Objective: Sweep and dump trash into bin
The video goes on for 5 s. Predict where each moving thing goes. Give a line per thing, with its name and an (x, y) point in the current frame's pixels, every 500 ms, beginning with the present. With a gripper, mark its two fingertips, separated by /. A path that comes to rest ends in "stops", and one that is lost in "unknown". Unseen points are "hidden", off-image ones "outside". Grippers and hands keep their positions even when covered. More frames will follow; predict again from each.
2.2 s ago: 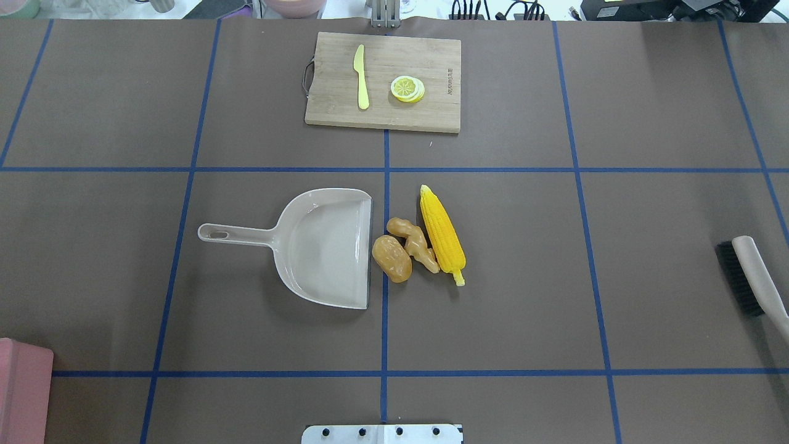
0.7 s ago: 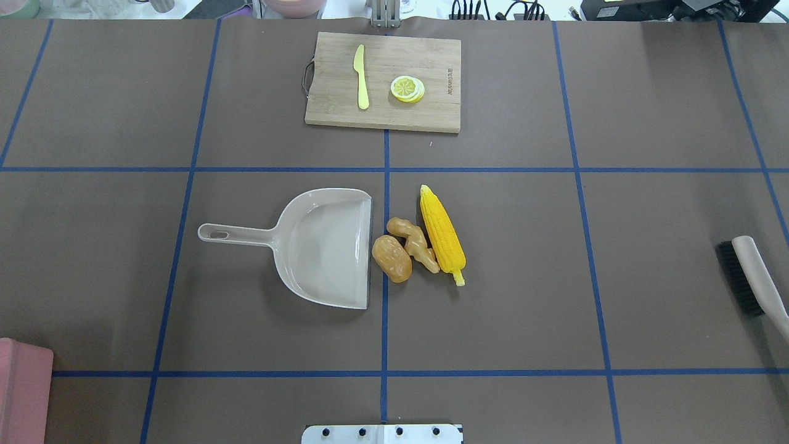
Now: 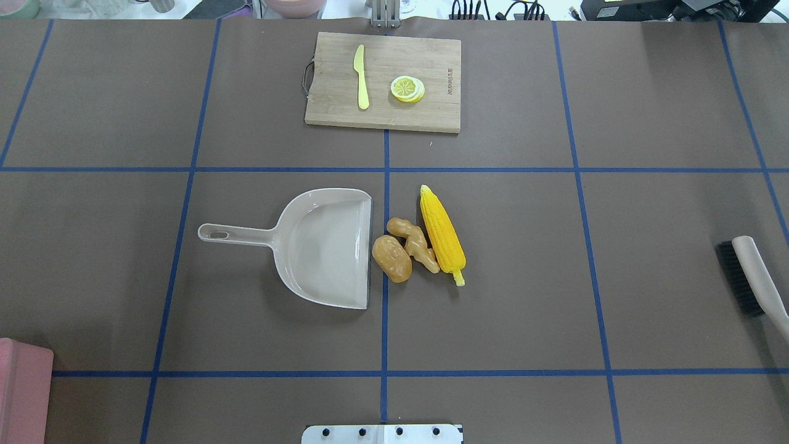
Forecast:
robot's left gripper: outside outside outside outside outside outside (88, 179)/(103, 222) (156, 203)/(157, 253) (165, 213)/(156, 264) (195, 215)/(184, 266) (230, 208)/(220, 258)
robot's right gripper: outside outside outside outside outside (788, 308)/outside (787, 313)/outside (778, 324)/outside (775, 341)/outside (769, 350)/outside (771, 353)/outside

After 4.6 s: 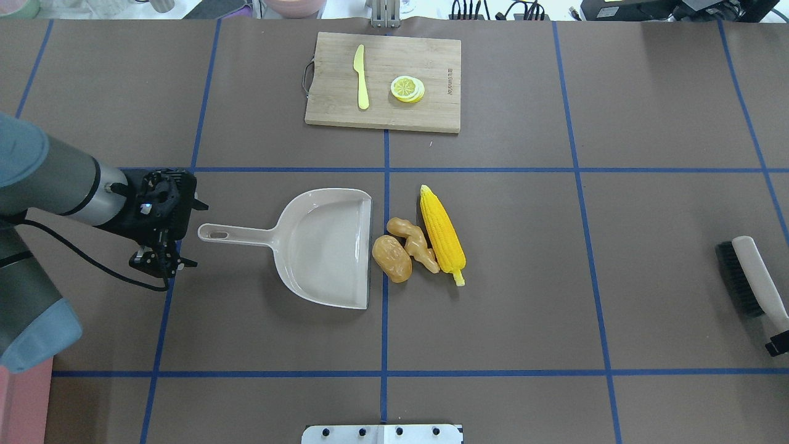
hand brush with black bristles: (757, 287) (755, 289) (750, 287) (716, 255) (683, 224) (644, 195) (573, 211) (531, 235) (490, 247) (458, 274) (438, 278)
yellow corn cob: (443, 234) (443, 234) (443, 234) (443, 234) (443, 234) (443, 234) (443, 234) (443, 234) (443, 234) (426, 237) (410, 238)
brown potato: (392, 258) (392, 258) (392, 258) (392, 258) (392, 258) (392, 258) (392, 258) (392, 258) (392, 258) (382, 264) (372, 270)
tan ginger root: (414, 243) (414, 243) (414, 243) (414, 243) (414, 243) (414, 243) (414, 243) (414, 243) (414, 243) (399, 242) (384, 242)
robot's left gripper: (205, 213)/(194, 264) (233, 208)/(224, 257) (233, 207)/(228, 253) (236, 212)/(232, 258) (252, 235)/(248, 280) (261, 238)/(256, 284) (257, 233)/(253, 278) (254, 234)/(252, 279) (250, 233)/(250, 278) (244, 232)/(244, 274) (243, 232)/(243, 272)
robot's right gripper: (768, 351)/outside (771, 353)/outside (772, 351)/(784, 348) (760, 329)/(771, 326) (714, 287)/(725, 283) (654, 248)/(666, 245) (575, 263)/(588, 261) (530, 291)/(543, 289) (489, 291)/(503, 289) (457, 322)/(470, 320) (435, 323)/(449, 321)

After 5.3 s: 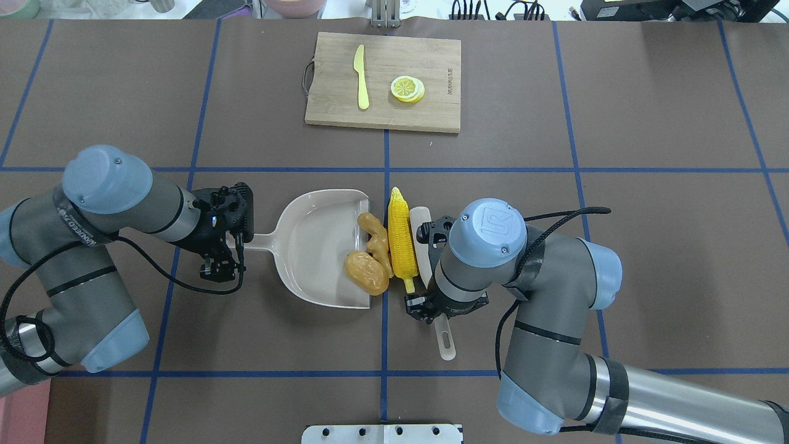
beige dustpan: (309, 248) (309, 248) (309, 248) (308, 248) (307, 246) (310, 243) (311, 243) (317, 239) (308, 233) (253, 224) (166, 207)
hand brush with black bristles: (429, 276) (398, 279) (374, 290) (359, 300) (355, 302) (379, 274) (401, 254) (472, 224) (573, 220) (663, 232) (724, 250)
yellow corn cob: (402, 238) (372, 237) (352, 240) (340, 239) (338, 235) (349, 232) (349, 232) (354, 228) (346, 220) (293, 207) (206, 188)
brown potato: (366, 273) (343, 286) (314, 280) (306, 276) (306, 274) (309, 271) (310, 271) (317, 268) (309, 263) (257, 258) (176, 243)
tan ginger root: (376, 242) (344, 239) (327, 234) (320, 231) (318, 228) (320, 228) (321, 228) (326, 223) (319, 217) (265, 206) (173, 191)
robot's left gripper: (243, 235)/(244, 269) (246, 244)/(246, 258) (247, 247)/(248, 255) (247, 251)/(247, 253) (247, 253)/(247, 253) (249, 252)/(249, 253) (250, 251)/(250, 252) (256, 248)/(256, 249) (253, 247)/(253, 247) (189, 249)/(189, 250) (83, 249)/(83, 250)
robot's right gripper: (423, 320)/(436, 318) (390, 322)/(404, 321) (361, 334)/(374, 334) (343, 344)/(357, 344) (341, 342)/(354, 342) (364, 318)/(377, 319) (389, 299)/(403, 301) (466, 278)/(481, 279) (575, 279)/(588, 278) (666, 288)/(679, 287) (739, 310)/(752, 310)

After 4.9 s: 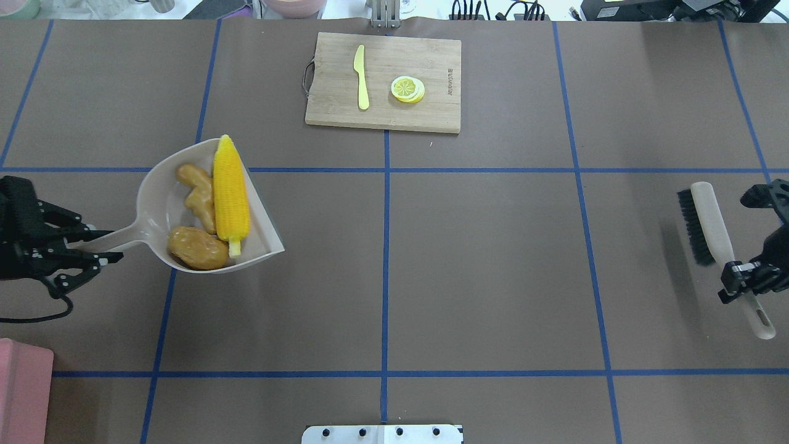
beige dustpan: (189, 211) (99, 198) (22, 201) hidden hidden hidden hidden hidden hidden hidden hidden
hand brush with black bristles: (716, 245) (742, 262) (741, 268) (737, 273) (733, 278) stops
yellow corn cob: (231, 194) (134, 175) (47, 175) hidden hidden hidden (1, 392) (1, 380) stops
brown potato: (197, 248) (112, 232) (27, 234) hidden hidden hidden hidden hidden hidden hidden hidden
tan ginger root: (199, 195) (99, 185) (15, 192) hidden hidden hidden hidden hidden hidden hidden hidden
robot's left gripper: (109, 248)/(109, 249) (21, 257)/(22, 257) outside outside outside outside outside outside outside outside outside
robot's right gripper: (726, 303)/(740, 303) (751, 319)/(764, 319) (746, 327)/(759, 326) (743, 334)/(755, 333) (733, 333)/(767, 331) (726, 328)/(771, 325) (740, 282)/(786, 282) (764, 227)/outside outside outside outside

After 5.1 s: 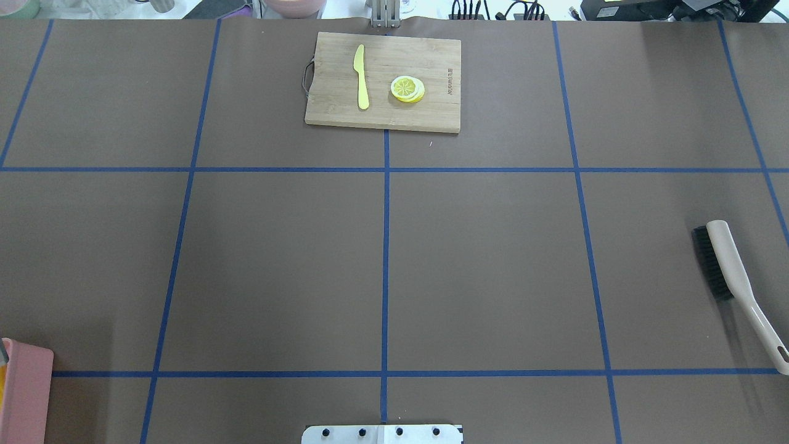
beige dustpan: (1, 353) (17, 307) (81, 299) (140, 284) (199, 269) (258, 254) (274, 251) (281, 253) (289, 250) stops
robot's left gripper: outside outside outside (92, 311)/(92, 312) (167, 284)/(167, 285) (198, 257)/(198, 258) (211, 254)/(211, 255) (220, 245)/(220, 246) (228, 242)/(228, 242) (233, 242)/(233, 243) (237, 237)/(234, 254)

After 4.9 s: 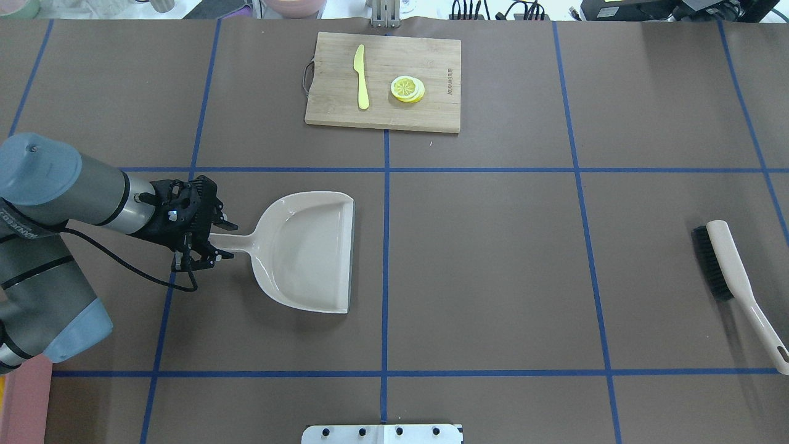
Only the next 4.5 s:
robot's left gripper: (236, 241)/(235, 249) (228, 210)/(221, 259) (147, 161)/(160, 205) outside outside outside outside outside outside outside

